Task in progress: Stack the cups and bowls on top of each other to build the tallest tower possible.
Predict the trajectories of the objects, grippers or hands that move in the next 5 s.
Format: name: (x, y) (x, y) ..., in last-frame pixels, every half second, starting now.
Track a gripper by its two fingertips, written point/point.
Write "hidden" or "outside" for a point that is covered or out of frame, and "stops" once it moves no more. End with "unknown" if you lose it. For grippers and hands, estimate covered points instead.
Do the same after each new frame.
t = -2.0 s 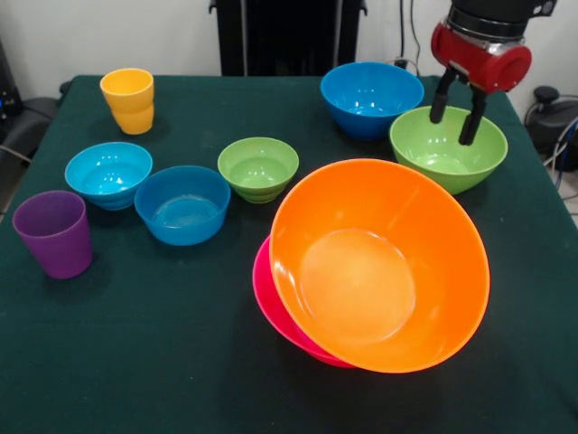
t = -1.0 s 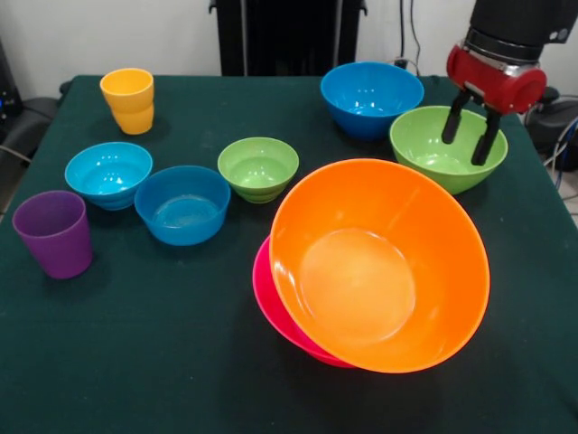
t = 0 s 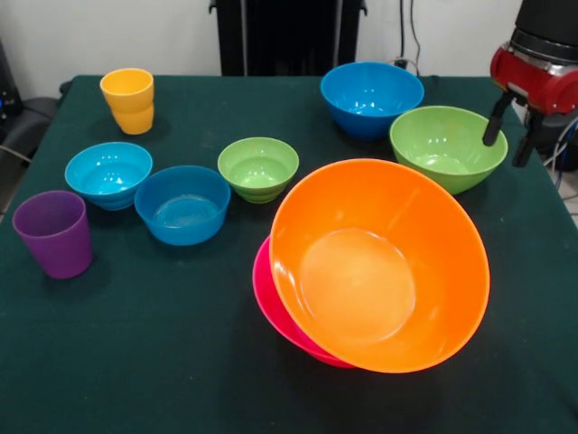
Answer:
large green bowl: (448, 149) (448, 149) (448, 149) (448, 149) (448, 149) (448, 148) (446, 146) (445, 147) (446, 152) (448, 146) (454, 129)
gripper: (514, 163)/(492, 147) (514, 164)/(494, 148) (522, 173)/(503, 156) (529, 173)/(509, 156) (502, 166)/(485, 149) (465, 178)/(450, 162) (459, 211)/(443, 197) (464, 211)/(448, 197) (471, 201)/(462, 194) (478, 188)/(470, 183) (482, 143)/(482, 143)

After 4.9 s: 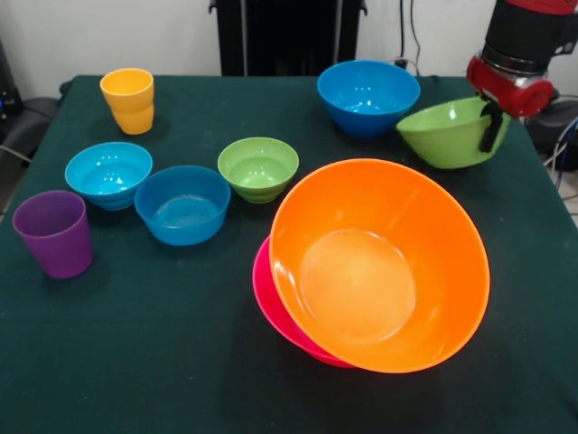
large green bowl: (454, 132) (451, 117) (456, 111) (474, 118) (490, 126) (513, 136) (550, 119) (574, 63) (576, 35) (576, 39) (576, 76)
gripper: (481, 149)/(481, 149) (479, 130)/(479, 130) (480, 126)/(480, 126) (508, 139)/(508, 139) (528, 151)/(528, 151) (559, 170)/(559, 170) outside outside outside outside outside

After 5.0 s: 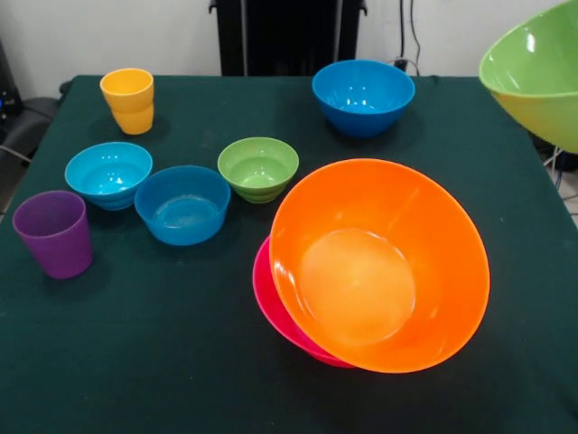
large green bowl: (576, 76) (550, 94) (517, 103) (466, 164) (422, 204) (422, 207) (451, 196) (415, 199) (366, 197) (351, 218) (349, 222)
large orange bowl: (379, 266) (379, 266) (379, 266) (379, 266) (379, 266) (379, 266) (379, 266) (379, 266) (379, 266) (363, 260) (357, 245)
gripper: outside outside outside (540, 213)/(540, 213) (466, 272)/(466, 272) (469, 275)/(469, 275) (506, 257)/(506, 257) (485, 253)/(485, 253) (414, 243)/(414, 243) (401, 258)/(401, 258) (388, 261)/(388, 261)

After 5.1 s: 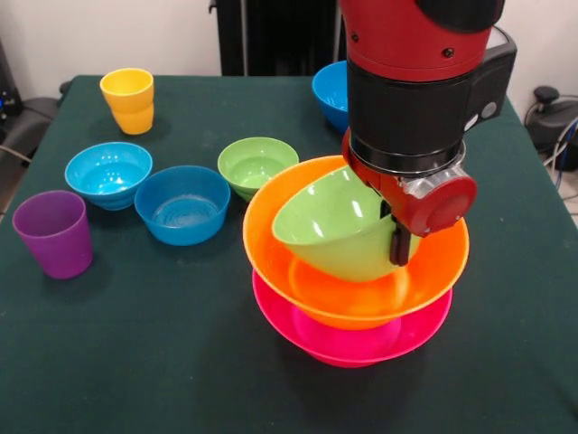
large green bowl: (349, 222) (358, 220) (358, 220) (354, 221) (372, 225) (360, 229) (367, 240) (385, 267) (391, 271) stops
large orange bowl: (356, 241) (359, 240) (363, 233) (357, 228) (366, 228) (356, 227) (362, 236) (376, 259) (382, 263) stops
gripper: (389, 260)/(389, 260) (402, 257)/(402, 257) (402, 258)/(402, 258) (390, 258)/(389, 258) (382, 274)/(355, 244) (382, 276)/(354, 246) (385, 277)/(356, 247) (398, 266)/(367, 236) (429, 230)/(392, 199) (443, 231)/(403, 200) (448, 230)/(406, 199)

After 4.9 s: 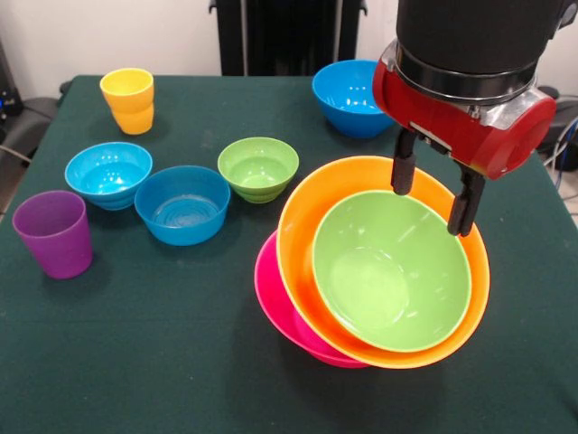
gripper: (449, 230)/(407, 199) (423, 223)/(384, 192) (357, 199)/(327, 168) (346, 197)/(318, 167) (356, 198)/(328, 168) (348, 210)/(321, 181) (333, 206)/(306, 177) (334, 198)/(308, 169) (339, 197)/(312, 169) (367, 221)/(337, 192) (365, 252)/(336, 224)

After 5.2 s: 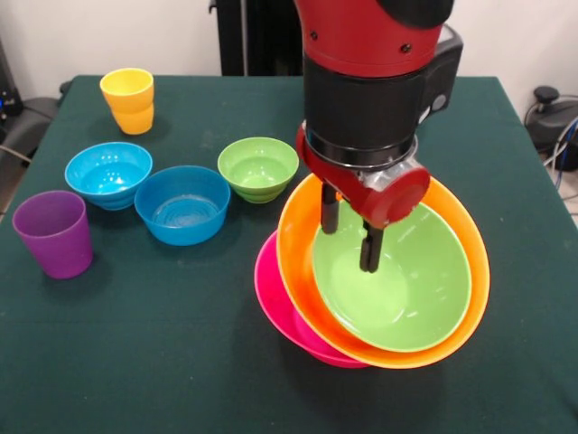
large green bowl: (391, 271) (383, 272) (343, 276) (344, 276) (360, 276) (386, 270) (401, 246) (399, 220) (406, 240) (405, 248) (405, 249)
large orange bowl: (383, 262) (376, 263) (340, 264) (344, 264) (366, 264) (383, 259) (391, 242) (388, 222) (398, 239) stops
gripper: (361, 267)/(332, 239) (320, 248)/(297, 221) (300, 224)/(282, 199) (328, 230)/(309, 206) (405, 224)/(379, 202) (416, 203)/(390, 182) (345, 210)/(326, 188) (322, 210)/(305, 188) (374, 211)/(353, 189) (396, 224)/(373, 202) (390, 236)/(368, 213)

